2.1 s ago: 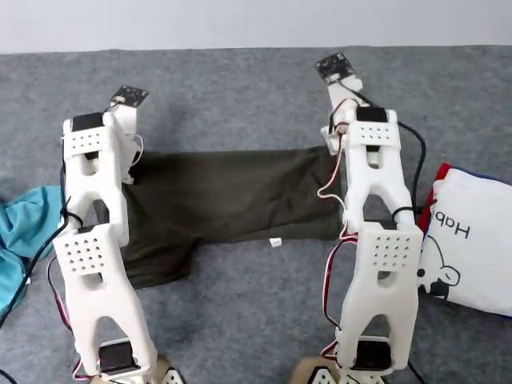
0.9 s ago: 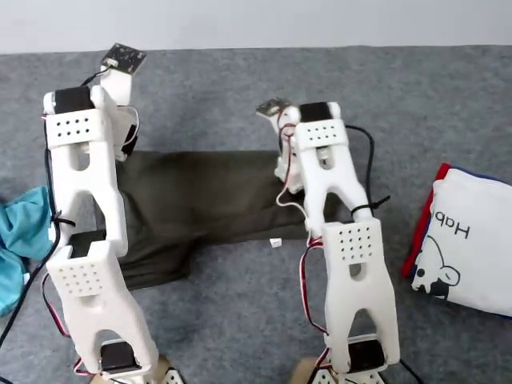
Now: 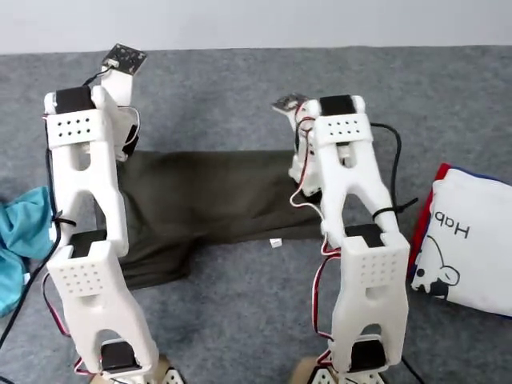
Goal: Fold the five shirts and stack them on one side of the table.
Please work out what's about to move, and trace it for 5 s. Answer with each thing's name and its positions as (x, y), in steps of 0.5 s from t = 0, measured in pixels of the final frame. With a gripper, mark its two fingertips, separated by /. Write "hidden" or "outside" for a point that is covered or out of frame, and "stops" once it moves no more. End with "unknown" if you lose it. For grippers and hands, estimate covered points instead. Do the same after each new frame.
left gripper: (121, 165)/(114, 163) (127, 166)/(121, 165) (127, 166)/(121, 165) (127, 166)/(121, 165) (127, 166)/(121, 165) (127, 166)/(121, 165) (127, 166)/(121, 165) (128, 166)/(122, 165) (131, 166)/(125, 165) (131, 165)/(125, 163) (126, 167)/(120, 166)
right gripper: (322, 203)/(316, 207) (315, 220)/(310, 223) (330, 219)/(325, 223) (324, 208)/(318, 212) (335, 229)/(330, 233) (325, 206)/(319, 210) (326, 224)/(320, 228) (327, 215)/(321, 219) (330, 224)/(324, 228) (328, 228)/(322, 232) (328, 213)/(323, 216)

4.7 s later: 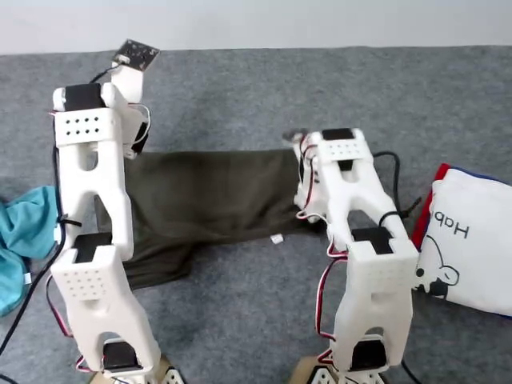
left gripper: (130, 164)/(124, 162) (123, 169)/(117, 168) (116, 174)/(110, 173) (110, 175)/(103, 175) (109, 165)/(103, 164) (116, 174)/(109, 173) (103, 174)/(96, 173) (106, 161)/(99, 160) (112, 196)/(105, 194) (53, 231)/(46, 228) outside
right gripper: (324, 225)/(318, 229) (331, 205)/(325, 208) (338, 185)/(332, 188) (344, 165)/(337, 168) (341, 152)/(335, 155) (343, 161)/(336, 163) (358, 160)/(352, 162) (337, 154)/(330, 156) (360, 139)/(354, 142) (312, 164)/(306, 167) (212, 227)/(208, 232)

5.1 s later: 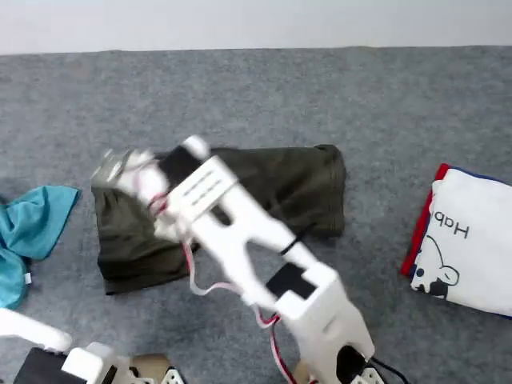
right gripper: (190, 242)/(186, 246) (154, 265)/(150, 282) (160, 264)/(156, 282) (162, 270)/(159, 282) (162, 275)/(159, 281) (165, 267)/(162, 272) (172, 243)/(168, 248) (184, 209)/(181, 214) (191, 194)/(187, 198) (198, 188)/(194, 193) (210, 182)/(206, 187)

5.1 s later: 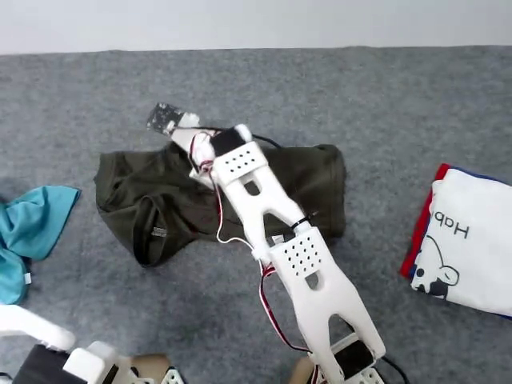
dark olive shirt: (214, 197) (213, 203) (212, 210) stops
right gripper: (213, 181)/(208, 186) (188, 215)/(184, 220) (163, 248)/(160, 254) (159, 236)/(156, 241) (163, 219)/(160, 225) (161, 219)/(158, 225) (150, 239)/(146, 245) (158, 231)/(153, 239) (166, 223)/(160, 233) (170, 220)/(164, 233) (161, 238)/(155, 252)

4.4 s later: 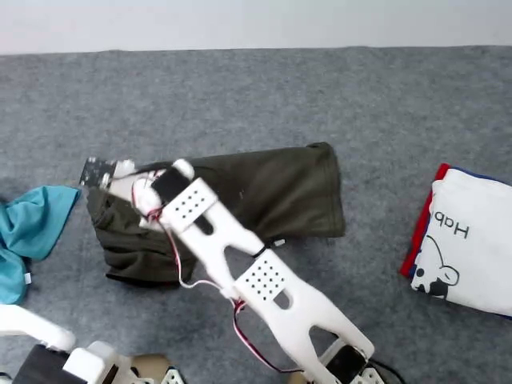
dark olive shirt: (210, 211) (210, 210) (211, 209) (211, 208) (211, 208) (212, 207) (214, 204) (217, 201) stops
right gripper: (172, 217)/(166, 229) (163, 235)/(157, 248) (154, 252)/(148, 267) (147, 269)/(141, 285) (148, 283)/(144, 295) (148, 282)/(145, 288) (148, 259)/(145, 264) (155, 230)/(152, 235) (160, 223)/(157, 229) (166, 217)/(162, 222) (172, 211)/(168, 216)

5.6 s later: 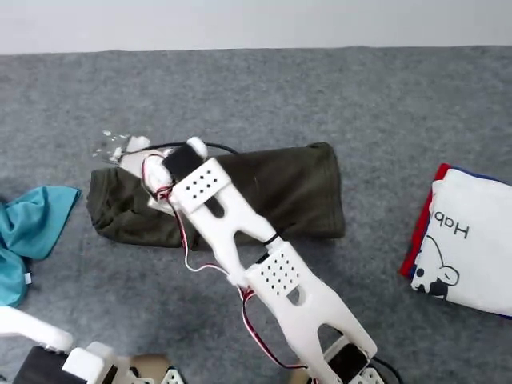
right gripper: (178, 206)/(174, 210) (166, 204)/(162, 209) (181, 201)/(177, 206) (159, 216)/(155, 221) (160, 221)/(156, 227) (160, 227)/(157, 233) (163, 220)/(160, 226) (167, 205)/(163, 210) (169, 196)/(165, 201) (181, 198)/(176, 203) (185, 190)/(178, 198)

